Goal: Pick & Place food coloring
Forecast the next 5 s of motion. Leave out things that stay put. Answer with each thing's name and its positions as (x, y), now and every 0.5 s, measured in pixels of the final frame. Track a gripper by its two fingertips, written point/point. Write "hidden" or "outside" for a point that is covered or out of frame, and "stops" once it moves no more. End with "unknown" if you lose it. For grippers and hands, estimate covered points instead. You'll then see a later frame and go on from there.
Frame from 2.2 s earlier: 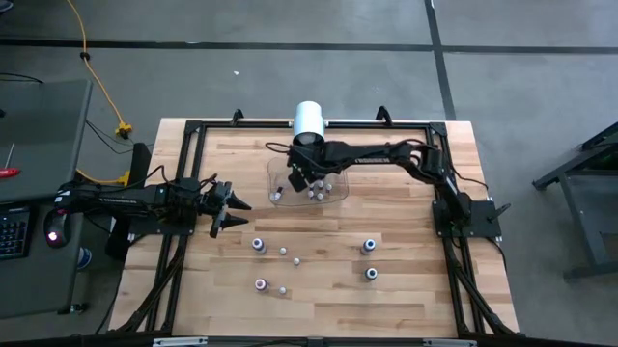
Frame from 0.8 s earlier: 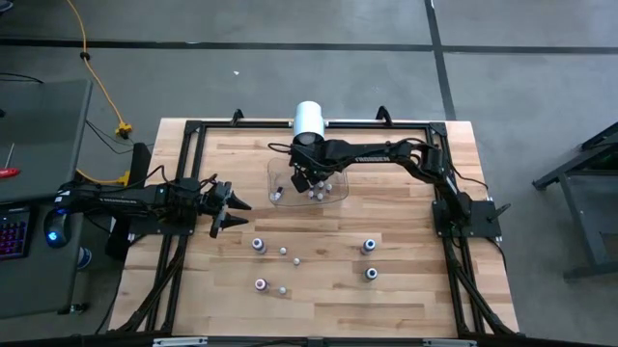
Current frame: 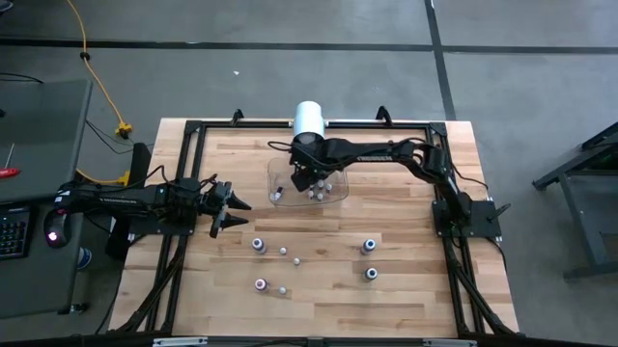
robot's right gripper: (312, 176)/(319, 172) (312, 170)/(319, 165) (318, 185)/(321, 177) (331, 201)/(333, 192) (334, 242)/(334, 232) (317, 270)/(314, 260) (302, 269)/(300, 257) (300, 268)/(298, 255) stops

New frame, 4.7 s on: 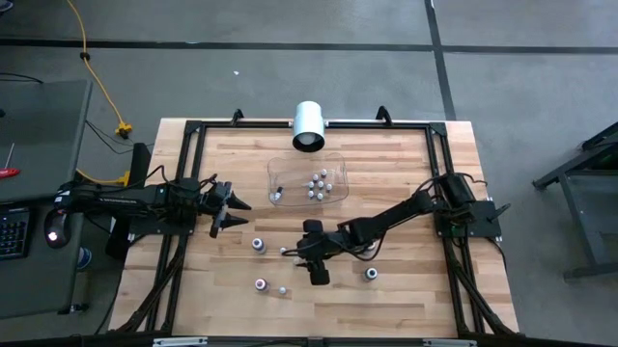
robot's right gripper: (296, 266)/(295, 253) (296, 267)/(294, 255) (296, 268)/(295, 258) (296, 267)/(294, 259) (295, 265)/(295, 261) (291, 258)/(291, 256) (286, 221)/(287, 218) (291, 188)/(292, 185) (300, 185)/(302, 183) (298, 179)/(300, 177) (299, 178)/(302, 176)

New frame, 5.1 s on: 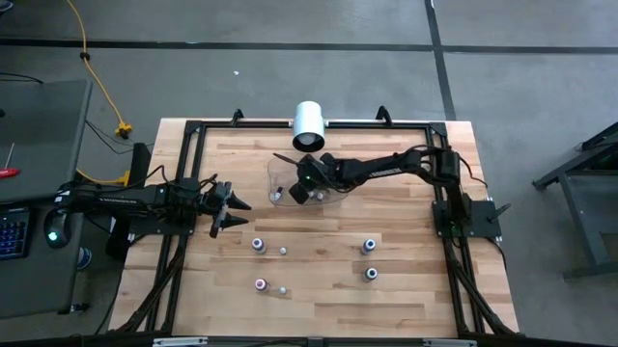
robot's right gripper: (300, 179)/(302, 177) (299, 180)/(301, 178) (297, 181)/(302, 175) (290, 177)/(296, 171) (282, 202)/(285, 192) (281, 248)/(283, 238) (282, 260)/(284, 250) (280, 260)/(284, 247) (279, 256)/(282, 245) (280, 253)/(282, 247) (279, 250)/(280, 246)

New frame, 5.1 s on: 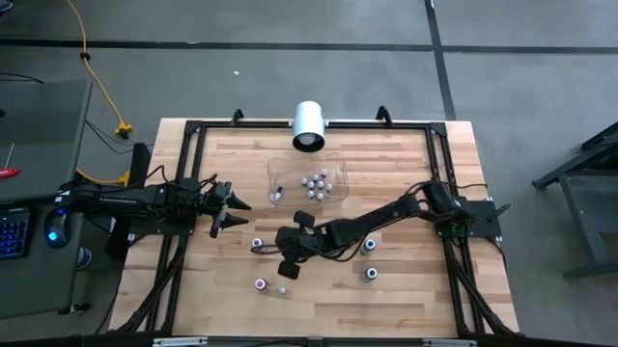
robot's right gripper: (278, 245)/(279, 241) (287, 186)/(289, 183) (291, 177)/(294, 175) (291, 178)/(294, 175) (290, 182)/(294, 178) (289, 184)/(294, 179) (286, 177)/(293, 168) (287, 215)/(288, 203) (295, 262)/(292, 250) (288, 292)/(286, 279) (284, 297)/(283, 284)

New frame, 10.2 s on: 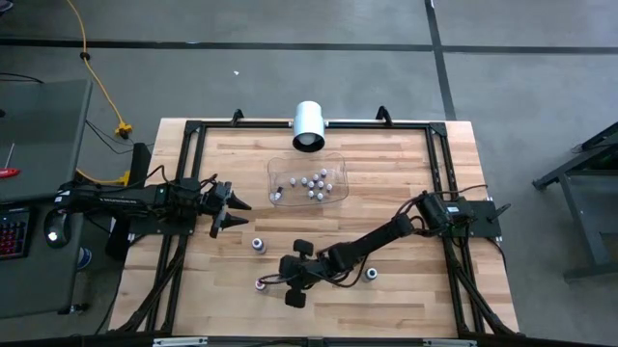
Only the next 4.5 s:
robot's right gripper: (282, 274)/(282, 272) (280, 255)/(281, 253) (277, 232)/(277, 229) (276, 195)/(276, 193) (290, 179)/(292, 177) (295, 181)/(297, 179) (296, 191)/(298, 188) (301, 186)/(303, 184) stops

